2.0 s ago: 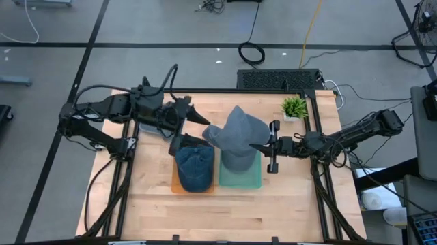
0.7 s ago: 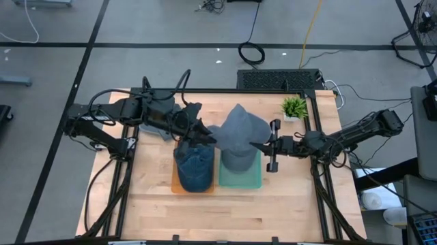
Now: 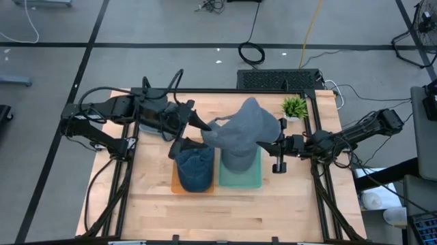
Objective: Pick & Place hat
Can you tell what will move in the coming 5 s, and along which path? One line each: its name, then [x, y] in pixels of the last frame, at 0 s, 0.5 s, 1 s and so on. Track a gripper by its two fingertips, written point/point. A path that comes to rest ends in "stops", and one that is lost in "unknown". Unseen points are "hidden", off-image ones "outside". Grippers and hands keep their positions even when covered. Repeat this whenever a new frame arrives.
gray baseball cap: [245, 127] [249, 122] [245, 125] [212, 140] [179, 156] [192, 165] [198, 169] [205, 176] [206, 178] [208, 177] [210, 175]
robot's left gripper: [212, 130]/[208, 146] [212, 121]/[212, 132] [210, 129]/[210, 129] [187, 141]/[187, 141] [176, 154]/[176, 154] [182, 160]/[182, 161] [193, 166]/[193, 166] [202, 173]/[202, 173] [201, 172]/[201, 172] [205, 165]/[205, 165] [204, 163]/[202, 166]
robot's right gripper: [257, 141]/[257, 141] [259, 138]/[259, 138] [253, 142]/[253, 140] [248, 155]/[249, 143] [247, 155]/[246, 139] [240, 155]/[235, 139] [228, 155]/[222, 139] [221, 164]/[214, 149] [224, 175]/[215, 162] [223, 175]/[218, 168] [221, 170]/[221, 170]

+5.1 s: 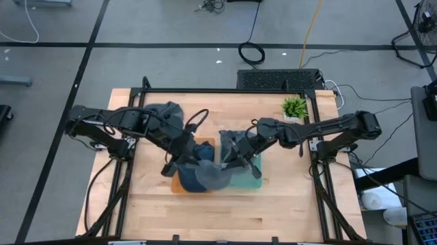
gray baseball cap: [210, 174] [227, 163] [240, 154] stops
robot's left gripper: [201, 160]/[199, 164] [183, 142]/[181, 149] [168, 128]/[167, 136] [158, 124]/[158, 132] [157, 125]/[157, 132] [155, 125]/[155, 132] [155, 125]/[155, 132] [155, 120]/[156, 127] [150, 112]/[155, 122] [148, 112]/[157, 121] [145, 126]/[154, 134]
robot's right gripper: [221, 168]/[221, 168] [236, 154]/[236, 154] [245, 149]/[245, 149] [242, 150]/[242, 150] [234, 152]/[234, 152] [233, 150]/[233, 150] [238, 145]/[238, 144] [241, 146]/[244, 135] [245, 142]/[249, 127] [244, 140]/[249, 125] [244, 145]/[247, 130]

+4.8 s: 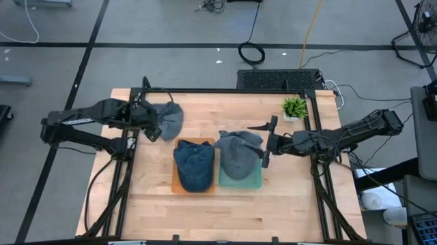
gray baseball cap: [163, 120] [163, 120] [163, 120] [163, 120] [163, 119] [166, 116] [170, 109] [177, 103] [188, 107] [194, 121] [196, 132]
robot's left gripper: [146, 119]/[155, 127] [147, 128]/[153, 137] [145, 124]/[149, 137] [149, 126]/[153, 138] [148, 128]/[151, 135] [153, 131]/[154, 132] [158, 127]/[158, 127] [162, 124]/[162, 124] [176, 127]/[176, 127] [178, 142]/[178, 142] [178, 150]/[178, 150]

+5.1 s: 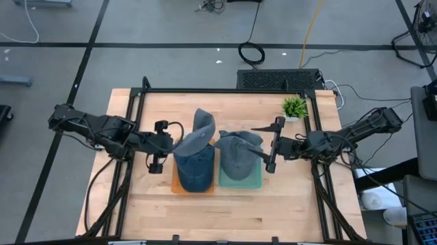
gray baseball cap: [197, 134] [200, 130] [210, 129] [223, 134] [231, 136] stops
robot's left gripper: [178, 151]/[178, 151] [178, 147]/[178, 148] [185, 144]/[185, 144] [196, 144]/[196, 144] [202, 147]/[202, 147] [202, 147]/[202, 147] [202, 148]/[202, 148] [201, 148]/[201, 149] [202, 148]/[202, 149] [200, 148]/[200, 148] [198, 138]/[198, 142]
robot's right gripper: [247, 147]/[251, 130] [250, 143]/[253, 125] [247, 143]/[250, 124] [245, 144]/[246, 124] [246, 146]/[245, 127] [241, 152]/[239, 134] [236, 155]/[234, 137] [235, 157]/[233, 139] [237, 159]/[234, 145] [234, 148]/[234, 145] [236, 148]/[236, 147]

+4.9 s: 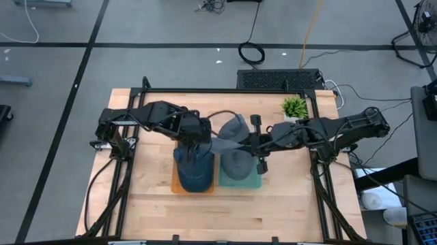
gray baseball cap: [230, 136] [234, 144] [238, 151] [239, 156] [239, 160] [239, 161] stops
robot's left gripper: [199, 142]/[199, 144] [187, 121]/[187, 135] [171, 112]/[172, 128] [167, 112]/[168, 128] [169, 115]/[169, 131] stops
robot's right gripper: [235, 147]/[235, 147] [239, 147]/[239, 147] [248, 141]/[248, 141] [239, 147]/[239, 146] [238, 155]/[238, 155] [238, 160]/[238, 160] [240, 157]/[242, 149] [239, 175]/[238, 168] [236, 150]/[236, 150] [238, 150]/[238, 150] [239, 153]/[239, 153]

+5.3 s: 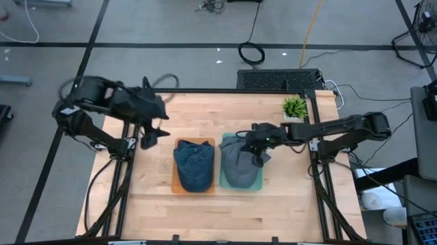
robot's left gripper: [169, 120]/[171, 135] [183, 132]/[185, 146] [194, 144]/[195, 158] [198, 156]/[199, 169] [199, 159]/[200, 171] [191, 143]/[193, 156] [184, 145]/[184, 146] [173, 142]/[173, 144] [173, 141]/[173, 141] stops
robot's right gripper: [241, 150]/[241, 150] [240, 129]/[240, 129] [241, 125]/[241, 125] [241, 125]/[241, 125] [241, 126]/[241, 126] [238, 132]/[238, 132] [238, 133]/[238, 133] [255, 139]/[255, 139] [265, 148]/[265, 148] [268, 136]/[268, 136] [271, 127]/[271, 127]

